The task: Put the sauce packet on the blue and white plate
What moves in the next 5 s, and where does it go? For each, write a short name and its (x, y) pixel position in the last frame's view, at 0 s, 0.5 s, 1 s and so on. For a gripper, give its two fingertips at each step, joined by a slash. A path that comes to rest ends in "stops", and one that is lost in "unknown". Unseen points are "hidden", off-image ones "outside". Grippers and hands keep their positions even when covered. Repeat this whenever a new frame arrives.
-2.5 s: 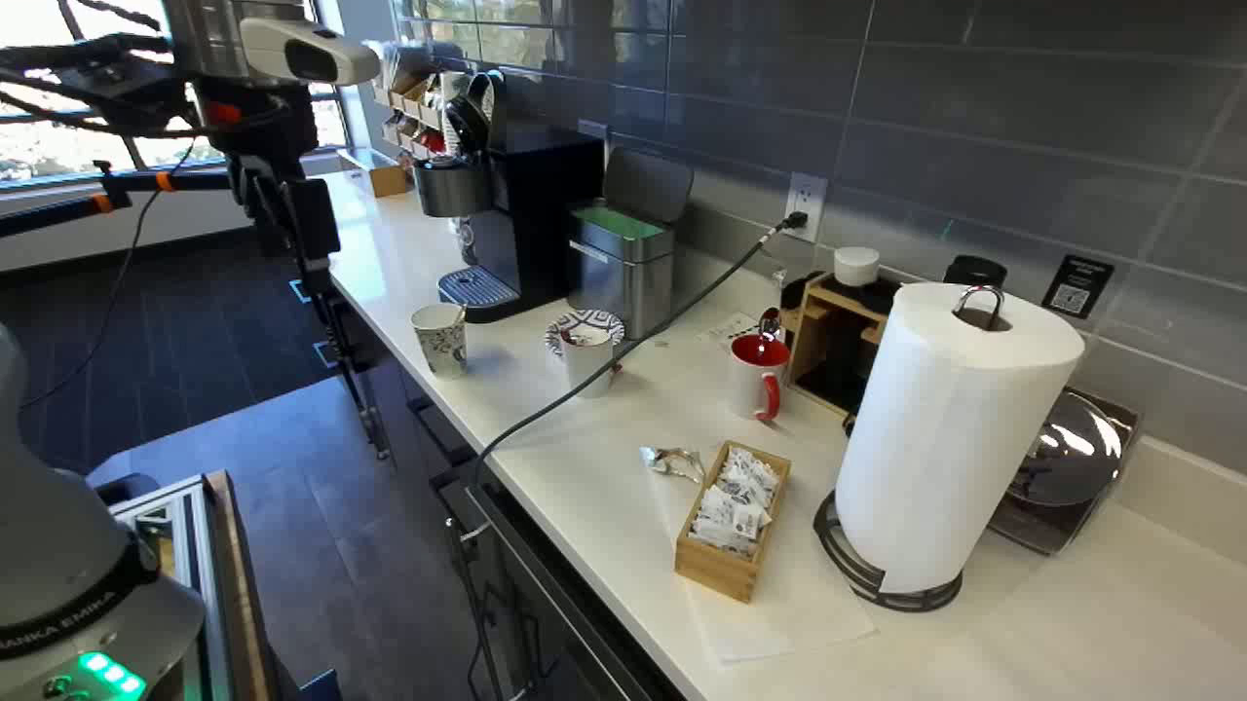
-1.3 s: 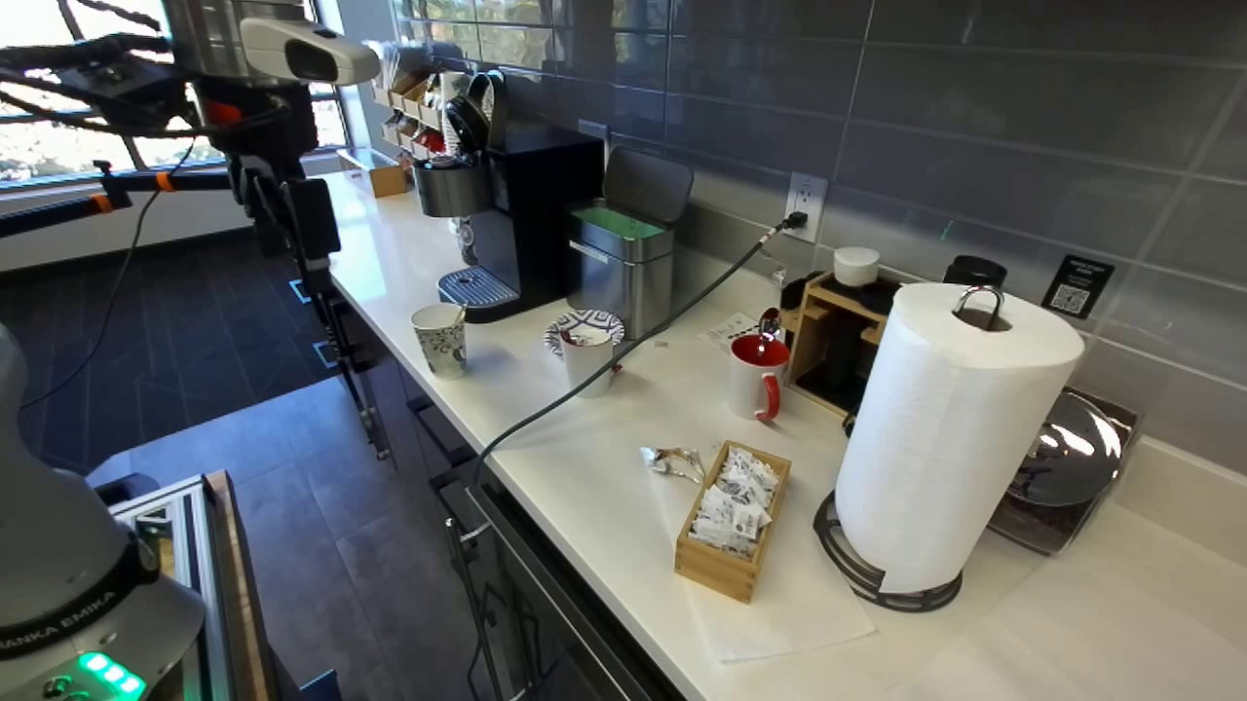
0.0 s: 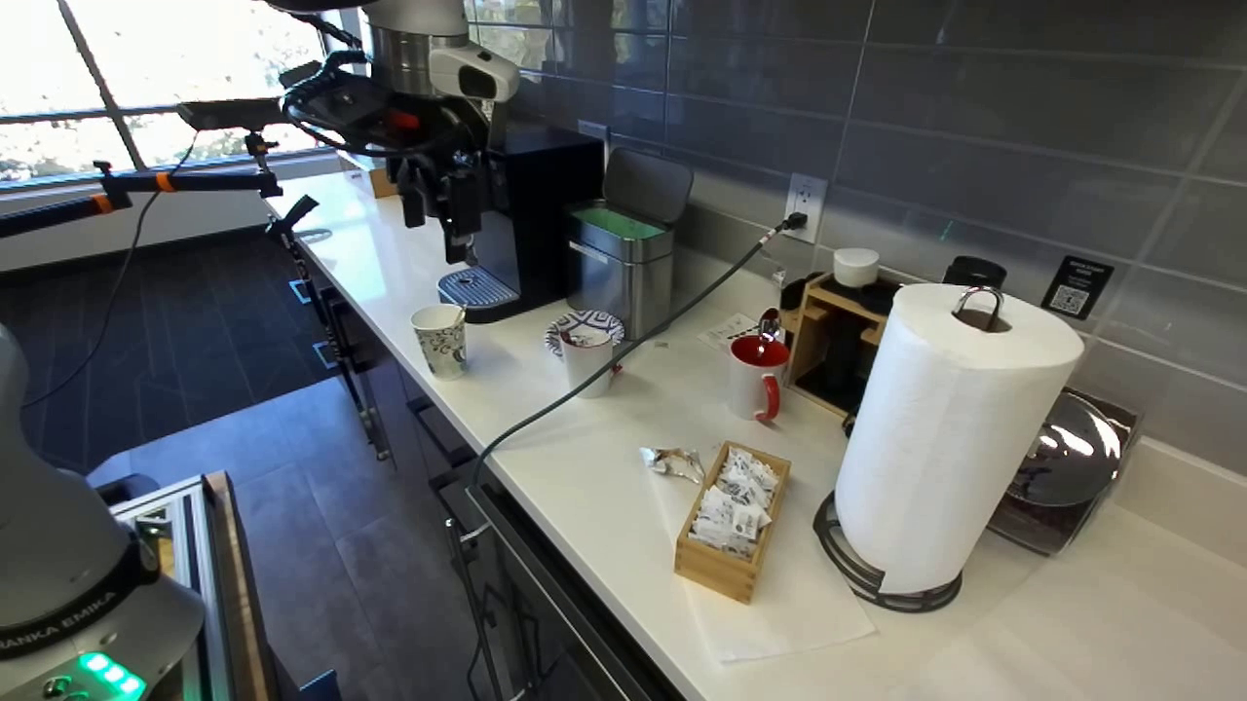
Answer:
gripper: (457, 262)/(418, 230) (479, 278)/(437, 246) (490, 313)/(441, 275) (490, 312)/(441, 274) (519, 333)/(474, 295) (627, 381)/(584, 343) (657, 374)/(611, 341) (699, 371)/(650, 339) (720, 376)/(677, 344) (668, 407)/(655, 391) (640, 427)/(640, 427)

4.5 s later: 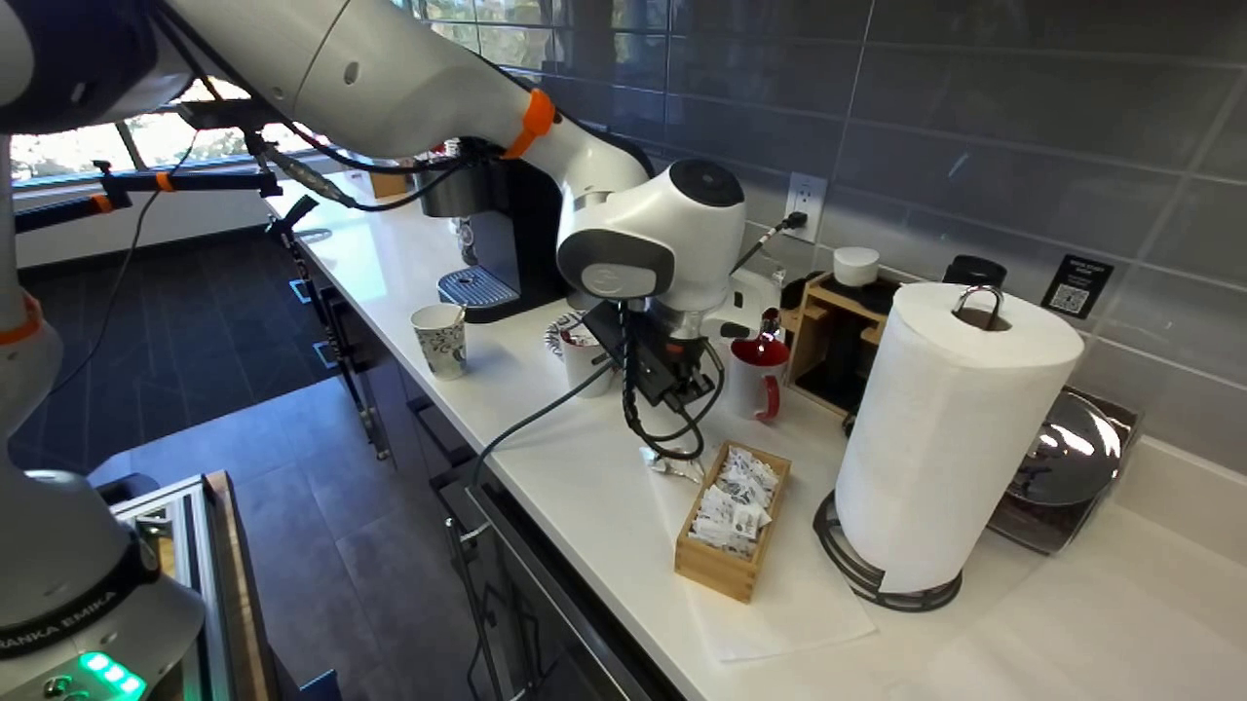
gripper: (672, 405)/(657, 388) (639, 425)/(639, 425) (645, 440)/(645, 439) (653, 437)/(653, 436) (668, 445)/(668, 445) (683, 448)/(683, 448) (684, 448)/(684, 448) (682, 455)/(681, 455) (669, 456)/(669, 456) stops

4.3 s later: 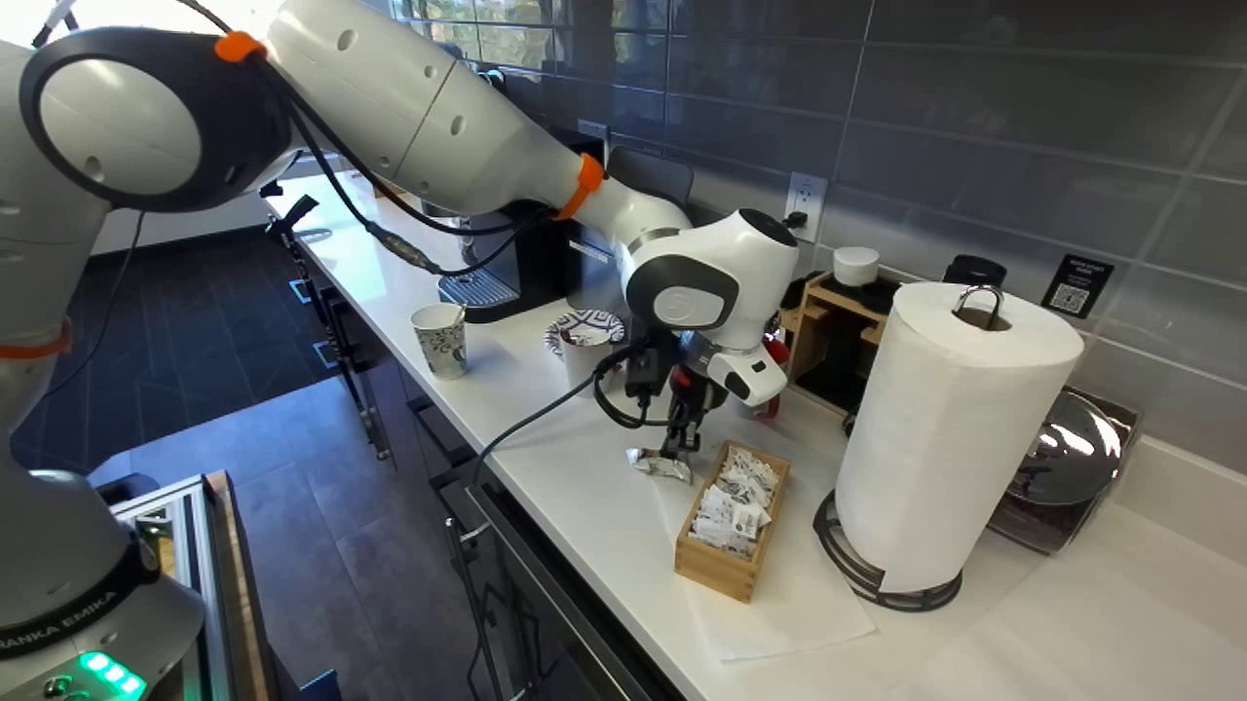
white sauce packet: (659, 463) (659, 462) (660, 461) (661, 460) (661, 460) (660, 460) (653, 461) (641, 461) (636, 463) stops
gripper: (667, 458)/(667, 458) (663, 458)/(663, 458) (665, 458)/(665, 457) (668, 426)/(668, 425) (633, 445)/(632, 445) (641, 446)/(641, 446) (655, 454)/(654, 453) (633, 456)/(632, 456) (624, 463)/(624, 463) (617, 462)/(614, 449) (610, 496)/(608, 458)

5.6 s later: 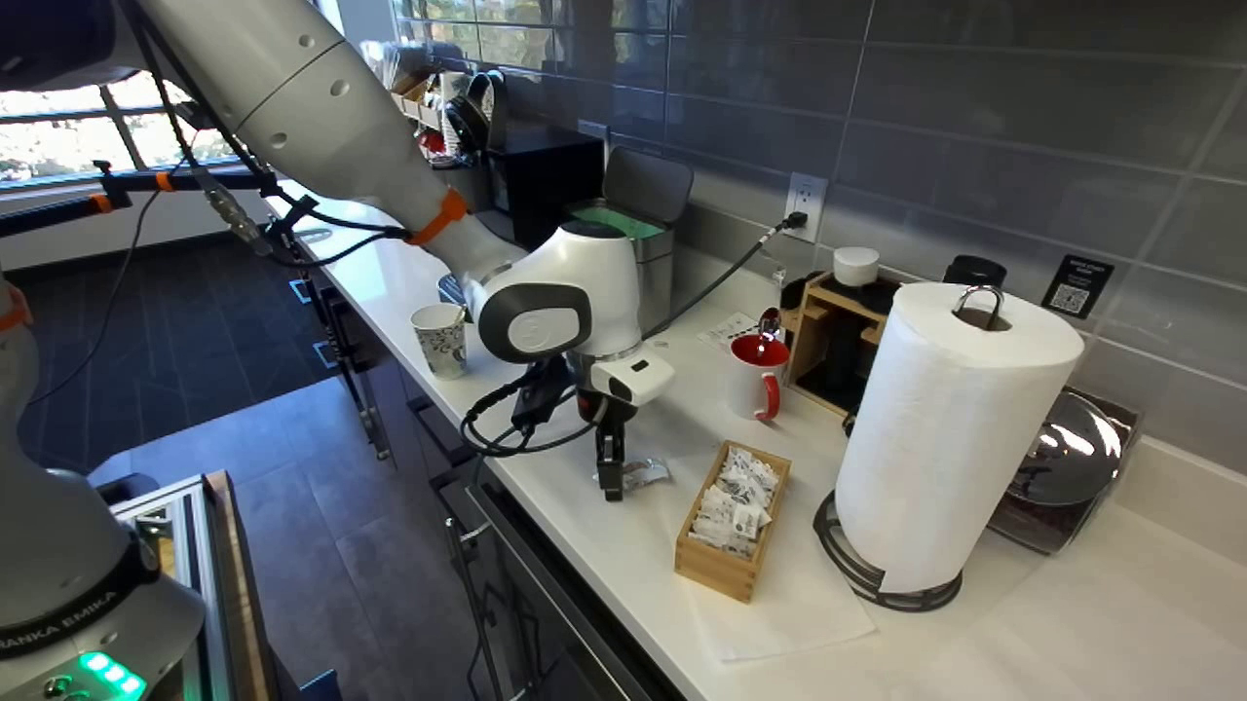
white sauce packet: (633, 473) (635, 464) (625, 442) (643, 387) (668, 323) (678, 312) (680, 279) (663, 247) (645, 249) (627, 283) (618, 290)
gripper: (614, 499)/(614, 472) (614, 477)/(614, 470) (609, 454)/(608, 451) (625, 407)/(623, 406) (657, 348)/(653, 348) (678, 325)/(673, 326) (683, 308)/(679, 309) (675, 247)/(671, 249) (658, 257)/(655, 259) (636, 294)/(633, 295) (631, 297)/(628, 298)

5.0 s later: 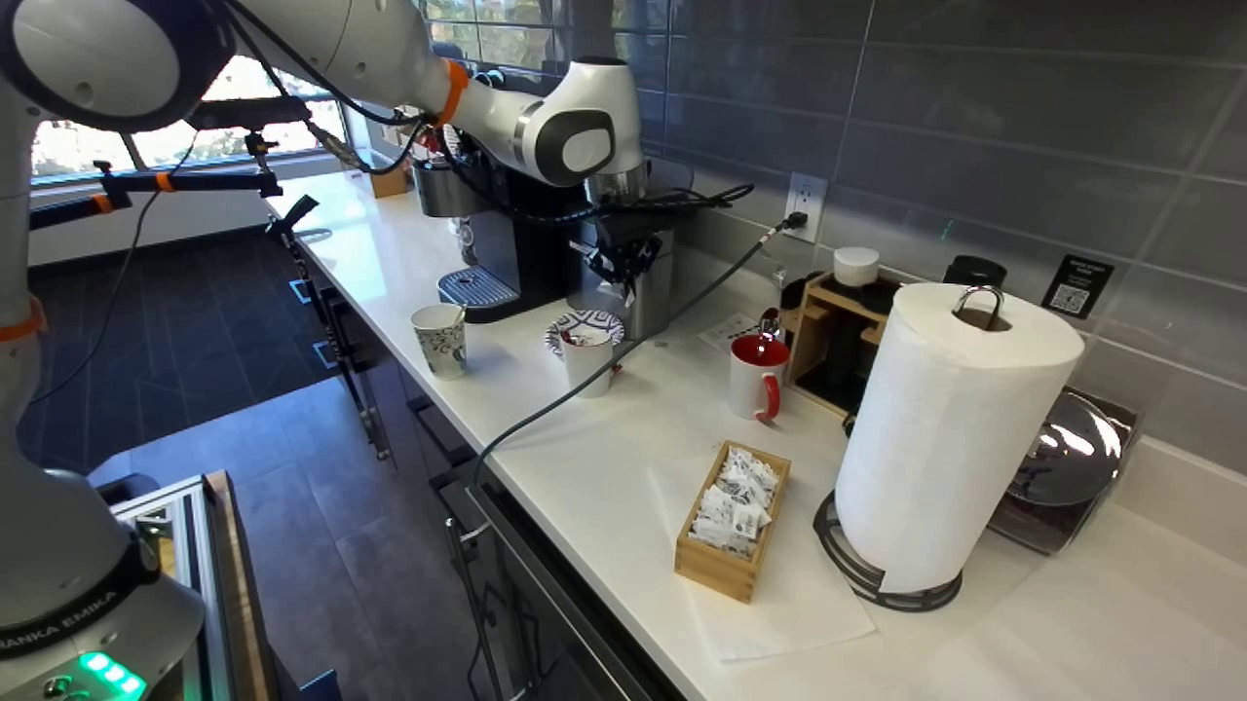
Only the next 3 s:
white sauce packet: (618, 290) (607, 294) (593, 308) (583, 324) stops
gripper: (631, 297)/(628, 298) (629, 294)/(627, 295) (613, 311)/(610, 312) (599, 315)/(590, 318) (582, 312)/(547, 317) (550, 304)/(497, 302) (488, 312)/(438, 301)

